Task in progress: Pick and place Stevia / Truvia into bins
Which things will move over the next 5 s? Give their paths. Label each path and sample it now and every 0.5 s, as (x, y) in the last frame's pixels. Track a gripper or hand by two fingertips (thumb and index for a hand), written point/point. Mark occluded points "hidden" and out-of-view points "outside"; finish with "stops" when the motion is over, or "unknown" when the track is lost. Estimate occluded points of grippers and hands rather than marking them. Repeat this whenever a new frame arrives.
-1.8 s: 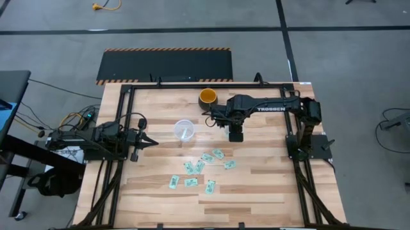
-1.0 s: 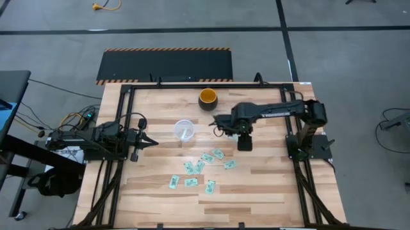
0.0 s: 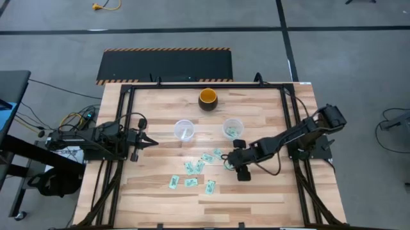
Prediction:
green sweetener packet: (230, 164) (230, 164) (230, 164) (229, 164) hidden hidden hidden hidden (231, 132) stops
robot's right gripper: (232, 167)/(231, 160) (232, 167)/(231, 160) (230, 166)/(230, 162) (230, 164)/(229, 162) (232, 158)/(232, 158) (233, 141)/(233, 140) (234, 125)/(234, 124) (236, 125)/(236, 123) (234, 128)/(234, 125) (239, 138)/(238, 135) (237, 155)/(237, 152)

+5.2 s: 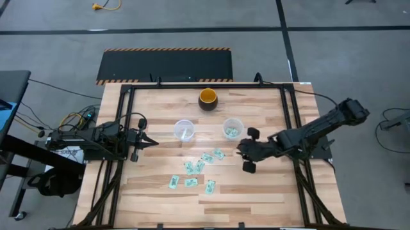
passerby's left hand: outside outside outside outside outside outside outside outside outside (387, 68)/(382, 66) (384, 30)/(380, 26)
robot's left gripper: (159, 144)/(159, 144) (159, 141)/(159, 141) (158, 142)/(158, 143) (158, 141)/(158, 141) (161, 147)/(160, 151) (163, 160)/(160, 166) (167, 168)/(164, 174) (173, 178)/(170, 184) (176, 185)/(172, 191) (175, 183)/(171, 188) (177, 178)/(172, 187)

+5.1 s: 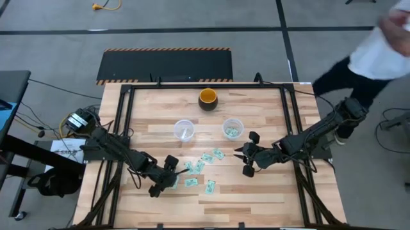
passerby's left hand: (383, 23)/(380, 19) outside (270, 27)/(266, 29) outside (249, 20)/(250, 26) outside outside outside outside outside outside
robot's left gripper: (177, 177)/(172, 186) (176, 175)/(171, 185) (177, 176)/(172, 185) (177, 178)/(172, 188) (178, 180)/(173, 189) (177, 182)/(174, 189) (177, 184)/(175, 187) (177, 179)/(177, 180) (183, 160)/(183, 160) (184, 133)/(184, 134) (183, 122)/(183, 123)
robot's right gripper: (234, 155)/(235, 151) (235, 154)/(235, 151) (235, 154)/(235, 151) (235, 154)/(235, 151) (235, 154)/(236, 151) (235, 154)/(236, 151) (235, 154)/(236, 151) (235, 154)/(236, 151) (235, 154)/(236, 150) (234, 147)/(235, 144) (233, 136)/(234, 133)

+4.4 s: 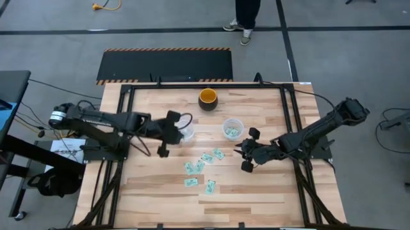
robot's left gripper: (184, 136)/(183, 136) (183, 123)/(183, 124) (183, 121)/(183, 122) (183, 119)/(182, 122) (185, 124)/(184, 128) (191, 147)/(190, 151) (188, 153)/(187, 158) (191, 163)/(189, 167) stops
robot's right gripper: (234, 149)/(235, 146) (233, 139)/(234, 135) (233, 132)/(235, 128) (234, 133)/(235, 130) (235, 135)/(237, 132) (240, 143)/(241, 139) (239, 148)/(239, 144) stops

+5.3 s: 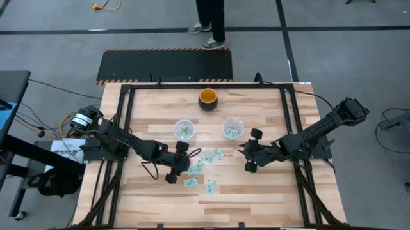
robot's left gripper: (190, 162)/(187, 170) (189, 162)/(187, 169) (190, 162)/(186, 169) (190, 164)/(186, 170) (192, 164)/(187, 171) (190, 165)/(186, 170) (189, 167)/(187, 170) (188, 164)/(187, 166) (190, 157)/(189, 159) (188, 139)/(187, 140) (184, 122)/(183, 123)

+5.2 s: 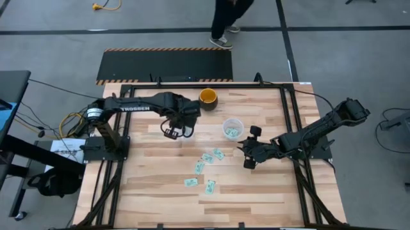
passerby's right hand: (236, 1)/(234, 4) (247, 1)/(244, 5) (272, 1)/(270, 7) outside (317, 9)/(313, 13) (331, 9)/(327, 13) outside outside outside outside outside
robot's left gripper: (181, 122)/(181, 124) (182, 122)/(180, 128) (184, 136)/(182, 142) (184, 139)/(183, 147) (187, 154)/(186, 161) (188, 164)/(186, 172) (186, 169)/(184, 176) (186, 170)/(184, 177) (190, 175)/(188, 182) (192, 181)/(190, 188) (190, 180)/(188, 187)

